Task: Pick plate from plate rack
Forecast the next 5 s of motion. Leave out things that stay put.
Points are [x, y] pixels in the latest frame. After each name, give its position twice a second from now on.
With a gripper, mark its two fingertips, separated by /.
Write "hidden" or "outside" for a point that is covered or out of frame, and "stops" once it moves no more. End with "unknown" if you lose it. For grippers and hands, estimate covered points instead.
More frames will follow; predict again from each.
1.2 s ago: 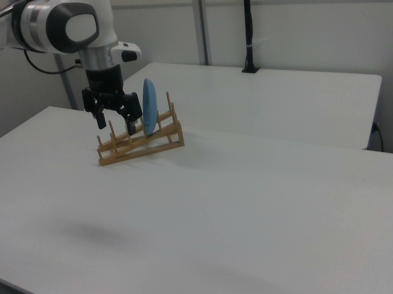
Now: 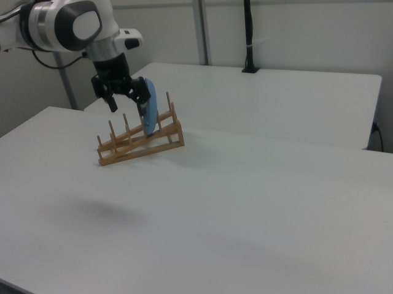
blue plate: [150, 107] [150, 107] [150, 107] [150, 107] [151, 107] [149, 93] [147, 76] [150, 80] [139, 107] [121, 154] [117, 196]
gripper: [143, 115]/[117, 111] [153, 92]/[132, 95] [158, 94]/[141, 98] [158, 97]/[148, 99] [156, 97]/[151, 98] [155, 94]/[154, 95] [153, 72]/[152, 72] [162, 77]/[161, 77] [156, 100]/[155, 100] [151, 148]/[149, 148] [154, 190]/[152, 190]

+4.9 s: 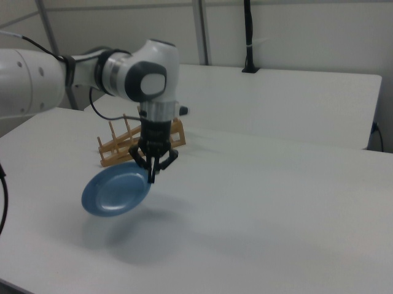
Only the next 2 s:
blue plate: [117, 189] [118, 216] [119, 221] stops
gripper: [153, 181]/[151, 181] [155, 211]/[154, 211] [158, 215]/[151, 214] [173, 175]/[143, 171] [143, 124]/[116, 120]

